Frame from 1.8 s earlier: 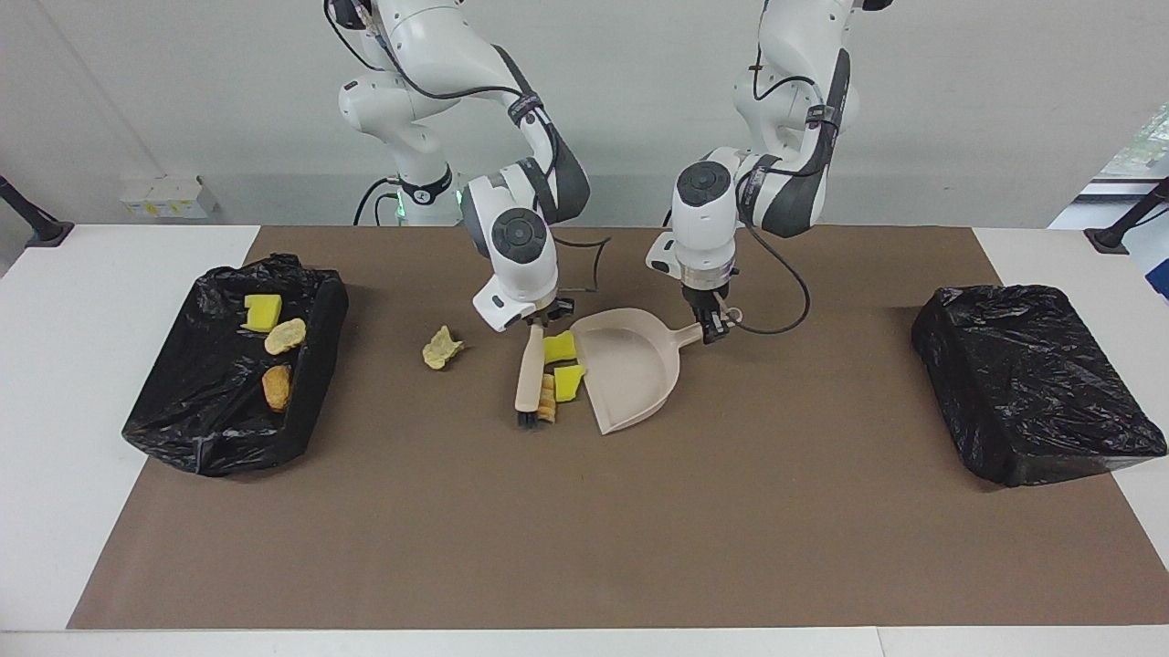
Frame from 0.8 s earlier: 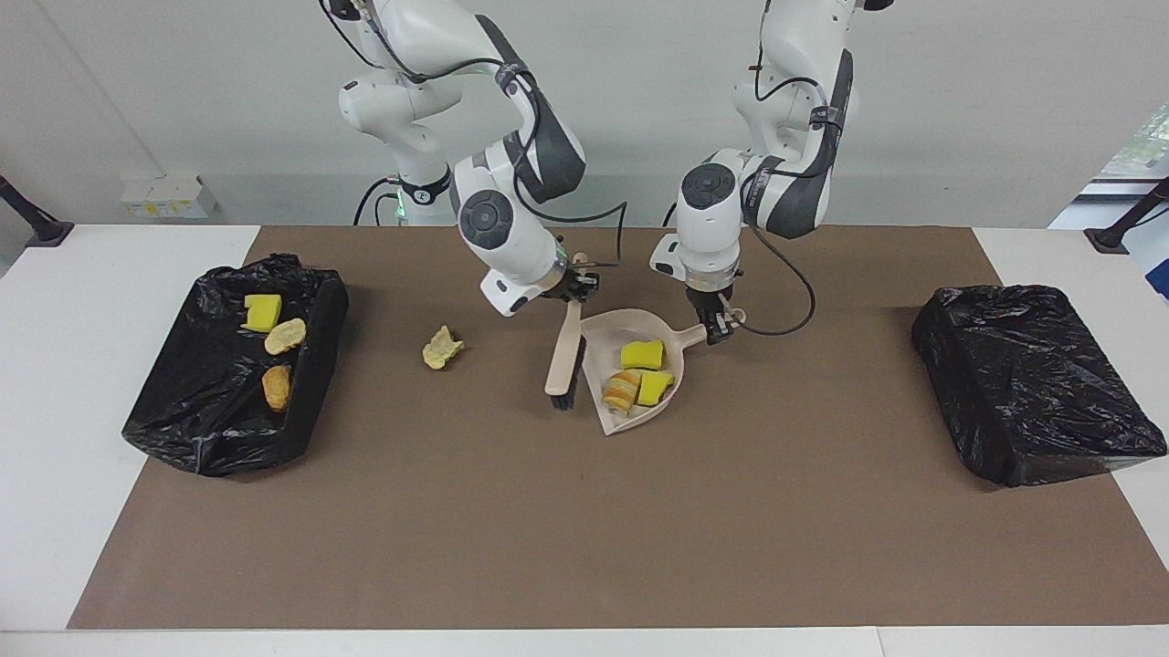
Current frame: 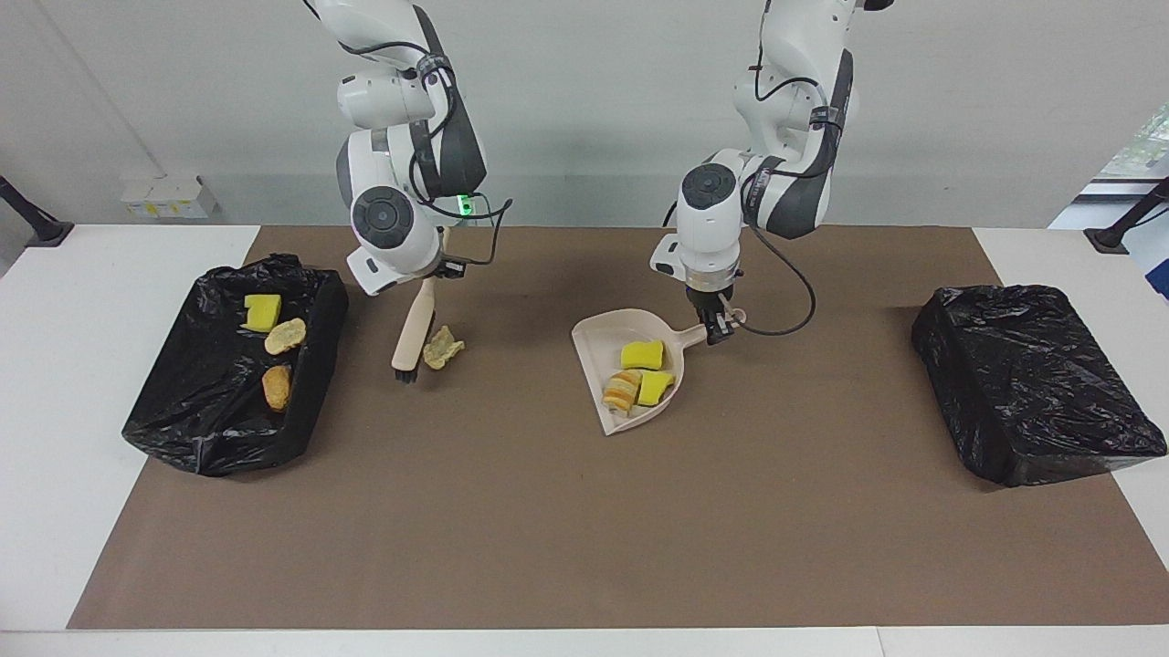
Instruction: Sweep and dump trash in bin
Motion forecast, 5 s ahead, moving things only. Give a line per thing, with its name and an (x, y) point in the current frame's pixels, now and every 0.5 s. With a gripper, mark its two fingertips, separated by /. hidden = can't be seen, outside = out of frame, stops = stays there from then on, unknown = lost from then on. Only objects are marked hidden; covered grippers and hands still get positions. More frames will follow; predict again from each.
beige hand brush: (415, 321) (413, 311) (470, 329) (536, 338) (596, 331) (571, 323) (488, 328) (456, 331) (474, 334) (517, 339) (565, 334)
croissant piece: (440, 349) (440, 349) (493, 360) (561, 365) (625, 359) (613, 359) (564, 356) (559, 356) (559, 356) (562, 356) (585, 356)
robot's right gripper: (427, 271)/(441, 274) (420, 263)/(433, 266) (468, 287)/(480, 290) (534, 299)/(547, 300) (581, 290)/(592, 286) (551, 280)/(563, 274) (472, 282)/(484, 277) (417, 288)/(430, 284) (455, 296)/(468, 292) (510, 304)/(522, 301) (567, 297)/(579, 296)

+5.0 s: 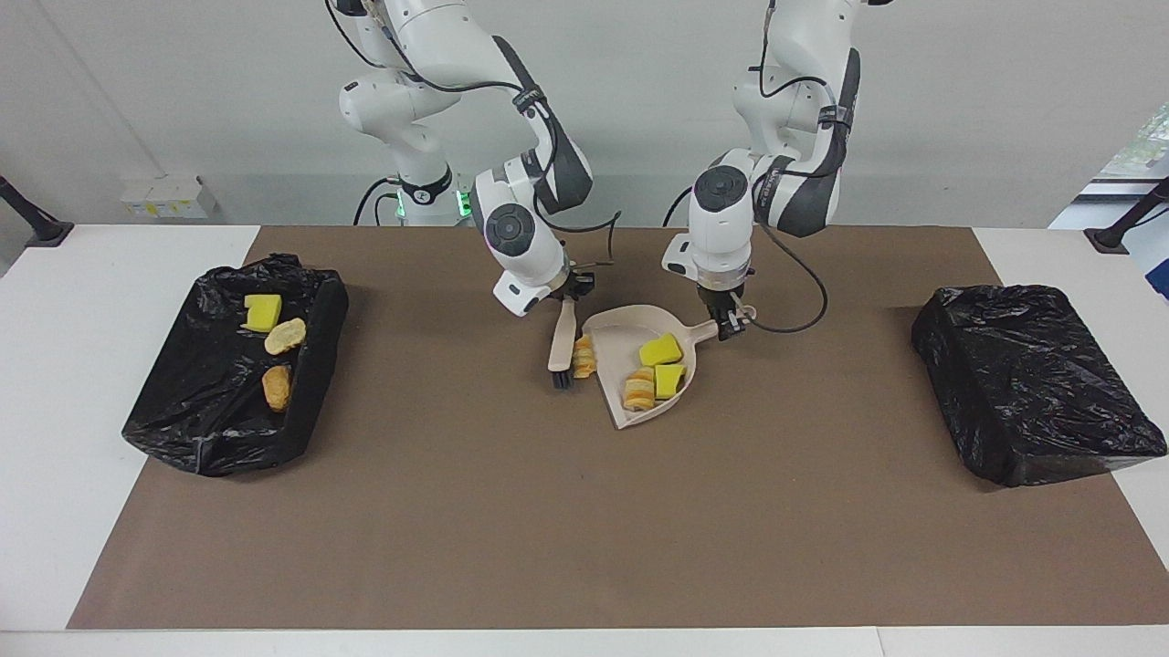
beige hand brush: (563, 334) (595, 328) (597, 320) (554, 311) (464, 315) (407, 314) (446, 303) (524, 296) (599, 286) (630, 277) (630, 268)
beige dustpan: (643, 360) (643, 360) (644, 360) (652, 362) (710, 349) (793, 340) (877, 333) (964, 316) (1037, 314) (1065, 312) (1083, 320)
yellow sponge piece: (661, 350) (664, 349) (664, 349) (670, 351) (728, 340) (812, 332) (894, 324) (978, 305) (1054, 301) (1081, 296) (1079, 305)
yellow sponge piece: (669, 380) (670, 380) (670, 380) (678, 382) (735, 374) (821, 368) (911, 358) (1002, 338) (1079, 332) (1101, 329) (1100, 332)
croissant piece: (639, 389) (639, 389) (640, 390) (648, 391) (703, 381) (787, 374) (880, 368) (971, 349) (1046, 345) (1065, 343) (1073, 354)
croissant piece: (583, 356) (619, 352) (633, 351) (635, 353) (689, 340) (769, 331) (852, 324) (935, 307) (1006, 303) (1026, 305) (1025, 321)
robot's left gripper: (717, 326)/(724, 339) (717, 326)/(724, 339) (717, 326)/(724, 339) (722, 329)/(730, 342) (776, 317)/(783, 330) (879, 313)/(888, 327) (960, 298)/(973, 312) (1044, 274)/(1061, 286) (1126, 266)/(1144, 278) outside outside
robot's right gripper: (564, 298)/(576, 297) (610, 288)/(621, 286) (600, 285)/(612, 282) (558, 270)/(570, 268) (470, 273)/(483, 272) (397, 272)/(410, 272) (438, 262)/(452, 261) (523, 253)/(536, 253) (599, 244)/(611, 245) (622, 241)/(635, 241) (625, 234)/(637, 234)

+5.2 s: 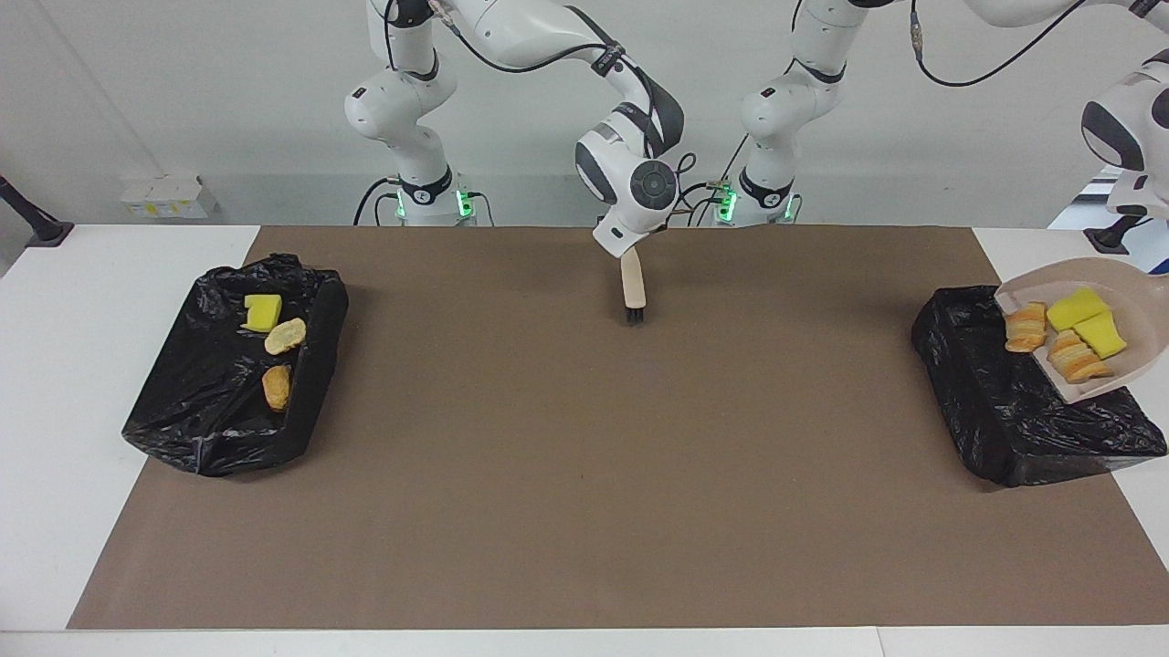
beige dustpan: (1090, 323) (1099, 324) (1109, 319) (1061, 321) (931, 345) (778, 374) (692, 409) (655, 419) (624, 425) stops
yellow sponge piece: (1078, 308) (988, 325) stops
yellow sponge piece: (1100, 334) (1023, 358) (1026, 365) hidden hidden (1025, 363) stops
croissant piece: (1076, 358) (1014, 396) stops
croissant piece: (1025, 327) (986, 356) (986, 352) hidden hidden (986, 352) stops
robot's left gripper: outside outside outside outside (1048, 295)/(1058, 311) (847, 311)/(862, 324) (716, 326)/(734, 332) (654, 341)/(671, 343) (630, 347)/(649, 350) (628, 343)/(675, 349) (690, 336)/(743, 339)
robot's right gripper: (621, 233)/(633, 233) (618, 233)/(630, 232) (606, 229)/(640, 228) (574, 254)/(621, 251) (491, 295)/(541, 287) (392, 325)/(444, 313) (310, 330)/(369, 324) (219, 306)/(286, 308) (226, 241)/(290, 250) (241, 218)/(302, 230) (241, 224)/(305, 230)

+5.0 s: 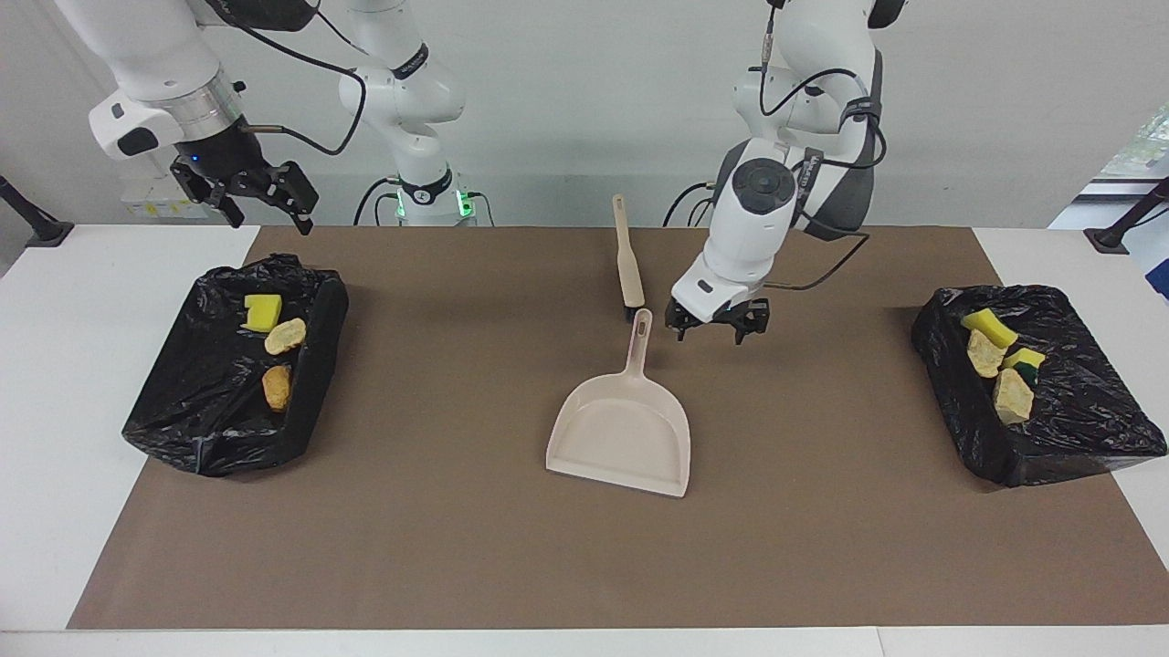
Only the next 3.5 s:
robot's left gripper: (683, 337)/(736, 340) (774, 287)/(832, 297) (843, 253)/(906, 266) (871, 224)/(939, 237) (882, 229)/(950, 241) stops

